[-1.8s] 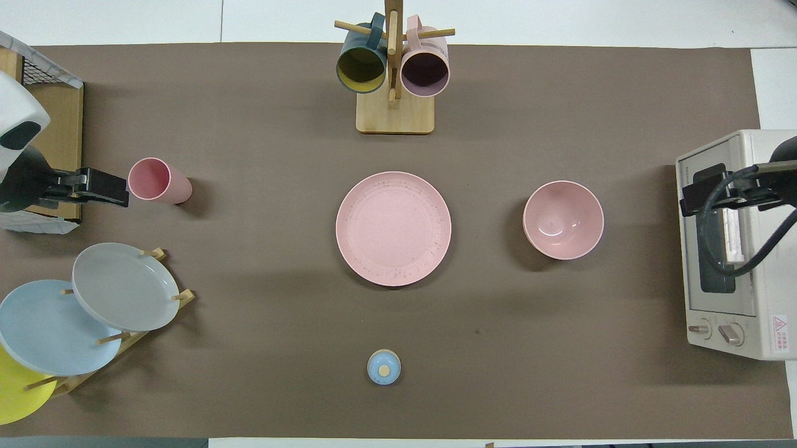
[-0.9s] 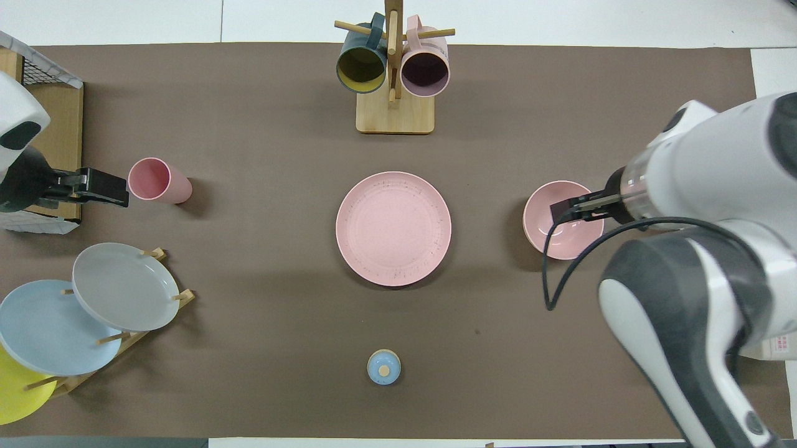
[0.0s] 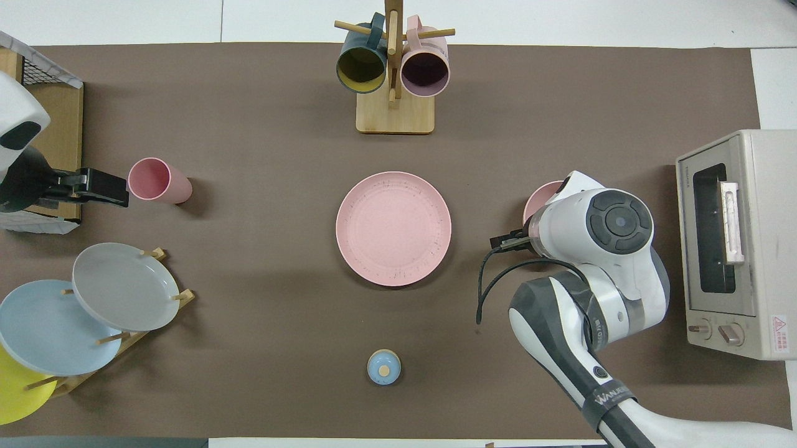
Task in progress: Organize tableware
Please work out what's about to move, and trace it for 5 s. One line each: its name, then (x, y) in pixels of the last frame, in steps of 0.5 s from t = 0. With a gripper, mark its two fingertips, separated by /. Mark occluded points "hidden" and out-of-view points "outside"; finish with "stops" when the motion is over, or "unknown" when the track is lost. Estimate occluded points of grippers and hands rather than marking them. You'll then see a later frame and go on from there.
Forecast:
pink bowl: (563, 220) (558, 223) (456, 223) (392, 223) (394, 226) (394, 229) hidden (394, 229) stops
pink handleless cup: (159, 182) (159, 182) (159, 182) (159, 182) (159, 182) (158, 182) (152, 179) (165, 170) (371, 203) hidden hidden
robot's left gripper: (120, 198)/(53, 200) (121, 199)/(55, 201) (121, 198)/(54, 201) (178, 181)/(129, 184) (187, 177)/(140, 180) (186, 181)/(154, 182) (169, 180)/(167, 180) (204, 153)/(202, 154) (390, 197)/(388, 198) (404, 212)/(402, 213) (402, 213)/(400, 214)
robot's right gripper: (538, 234)/(505, 242) (523, 237)/(521, 237) (414, 225)/(412, 225) (355, 225)/(353, 225) (359, 226)/(356, 226) (365, 228)/(348, 228) (514, 162)/(456, 160) (725, 175)/(652, 181) (731, 203)/(663, 211) (730, 208)/(664, 217) (737, 209)/(670, 216)

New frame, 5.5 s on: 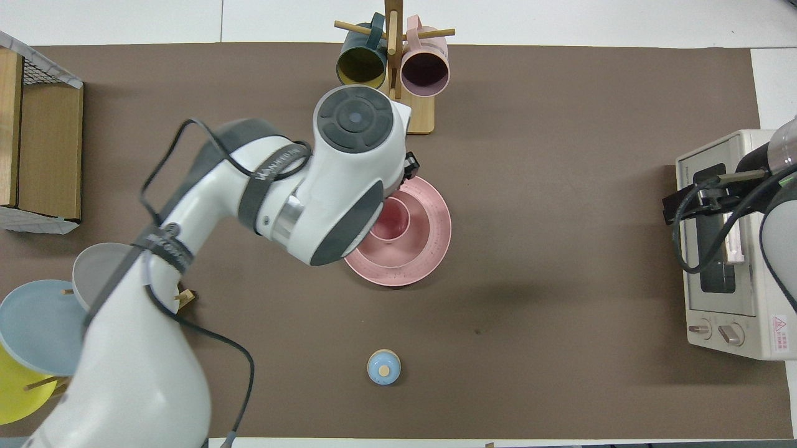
robot's left gripper: (395, 187)/(368, 203) (223, 153)/(160, 182) (129, 193)/(63, 204) (125, 199)/(59, 209) (102, 213)/(31, 224) (101, 212)/(30, 220) (100, 211)/(29, 219) (103, 208)/(32, 216) (109, 204)/(38, 211) (105, 204)/(35, 211) (101, 204)/(30, 212)
robot's right gripper: (737, 209)/(670, 216) (746, 208)/(679, 215) (753, 207)/(685, 214) stops

